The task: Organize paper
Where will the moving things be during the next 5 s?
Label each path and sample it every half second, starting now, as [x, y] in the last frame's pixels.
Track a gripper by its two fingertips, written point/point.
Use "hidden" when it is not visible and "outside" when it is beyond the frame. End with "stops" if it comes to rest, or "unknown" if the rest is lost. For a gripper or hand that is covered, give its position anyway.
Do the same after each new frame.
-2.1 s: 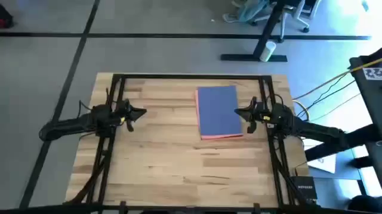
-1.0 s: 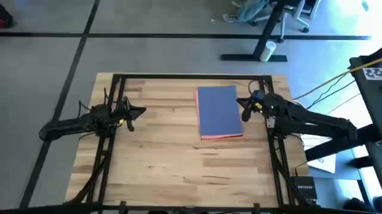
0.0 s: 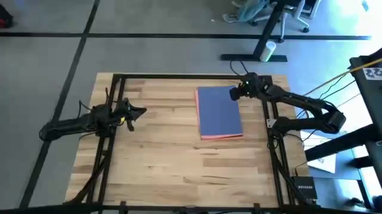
blue paper sheet: [219, 111] [219, 111] [219, 111] [218, 111] [214, 112] [211, 112] [208, 108] [204, 104] [198, 102] [193, 101] [191, 105]
left gripper: [147, 109]/[147, 110] [147, 109]/[147, 110] [147, 109]/[147, 110] [147, 109]/[147, 110] [147, 110]/[147, 111] [148, 111]/[148, 113] [153, 114]/[153, 115] [161, 115]/[161, 116] [171, 116]/[171, 117] [182, 117]/[182, 118] [187, 121]/[187, 122]
right gripper: [238, 88]/[238, 90] [236, 88]/[236, 90] [234, 87]/[234, 89] [230, 86]/[231, 88] [224, 85]/[224, 87] [216, 83]/[216, 85] [207, 78]/[207, 79] [200, 74]/[200, 75] [189, 72]/[189, 73] [184, 71]/[184, 73] [184, 74]/[185, 77]

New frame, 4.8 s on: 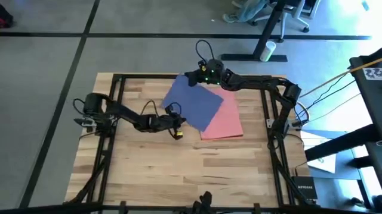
blue paper sheet: [192, 103] [189, 109] [183, 112] [178, 115] [178, 115] [178, 114] [178, 114] [176, 114] [169, 117] [163, 118] [159, 118]
left gripper: [186, 119]/[186, 120] [189, 123]/[189, 124] [175, 127]/[175, 128] [162, 131]/[162, 132] [158, 126]/[158, 127] [156, 119]/[156, 120] [160, 118]/[160, 119] [160, 123]/[160, 124] [162, 127]/[162, 128] [161, 130]/[161, 132] [156, 133]/[156, 134]
right gripper: [184, 73]/[184, 75] [184, 77]/[186, 80] [193, 82]/[194, 85] [201, 86]/[202, 89] [205, 93]/[207, 95] [208, 100]/[209, 102] [207, 103]/[208, 105] [204, 106]/[205, 108] [199, 111]/[200, 113] [197, 113]/[198, 115] [197, 114]/[198, 116]

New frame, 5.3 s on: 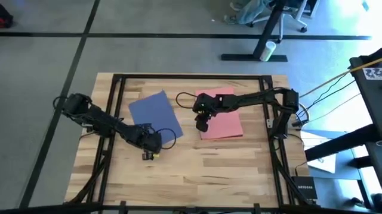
blue paper sheet: [156, 118] [156, 118] [157, 118] [157, 117] [153, 113] [150, 109] [150, 109] [144, 109] [142, 108] stops
left gripper: [153, 134]/[153, 136] [156, 129]/[156, 130] [158, 124]/[158, 125] [159, 119]/[159, 120] [156, 115]/[156, 116] [154, 112]/[154, 114] [159, 115]/[159, 117] [152, 121]/[152, 122] [150, 122]/[150, 123] [151, 120]/[151, 121] [155, 119]/[155, 120]

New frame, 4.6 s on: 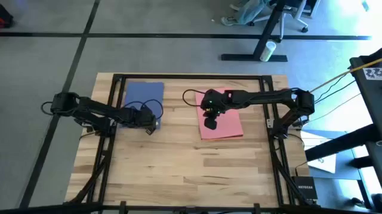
left gripper: [151, 119]/[151, 121] [156, 118]/[156, 119] [177, 121]/[177, 122] [181, 118]/[181, 119] [184, 116]/[184, 117] [187, 115]/[187, 117] [189, 115]/[189, 119] stops
right gripper: [203, 113]/[204, 115] [203, 113]/[204, 115] [201, 121]/[201, 124] [203, 126]/[203, 130] [205, 132]/[206, 136] [204, 133]/[204, 137] [203, 133]/[203, 137] stops

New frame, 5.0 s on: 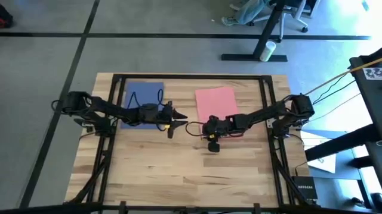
pink paper sheet: [218, 113] [218, 112] [218, 112] [217, 112] [217, 112] [217, 112] [218, 111] [218, 111] [218, 111] [205, 127] [205, 127]
left gripper: [188, 117]/[188, 122] [188, 117]/[188, 122] [188, 117]/[188, 122] [188, 117]/[188, 122] [188, 118]/[188, 122] [188, 119]/[188, 123] [187, 121]/[188, 125] [187, 121]/[188, 126] [187, 121]/[188, 126] [187, 122]/[187, 128] [186, 127]/[185, 131]
right gripper: [202, 134]/[202, 138] [201, 137]/[201, 139] [201, 137]/[201, 139] [201, 137]/[201, 139] [201, 137]/[201, 140] [201, 137]/[201, 139] [201, 137]/[201, 139] [201, 137]/[201, 139] [201, 137]/[201, 139] [189, 149]/[190, 151] [191, 144]/[192, 148]

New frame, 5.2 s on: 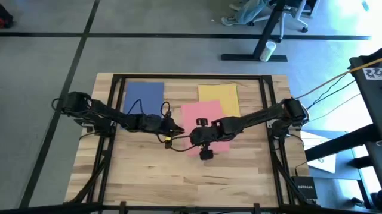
pink paper sheet: [205, 127] [205, 127] [205, 127] [203, 130] [193, 140] [174, 148] [165, 148] [161, 154] [152, 163] [145, 165] [138, 166]
left gripper: [185, 129]/[184, 132] [191, 133]/[190, 134] [196, 143]/[196, 144] [189, 148]/[188, 149] [176, 157]/[176, 159] [158, 165]/[158, 166] [161, 158]/[160, 159] [169, 158]/[168, 159] [161, 168]/[160, 169] [155, 170]/[155, 171] [150, 172]/[149, 173]
right gripper: [192, 141]/[193, 146] [199, 131]/[200, 135] [209, 124]/[209, 126] stops

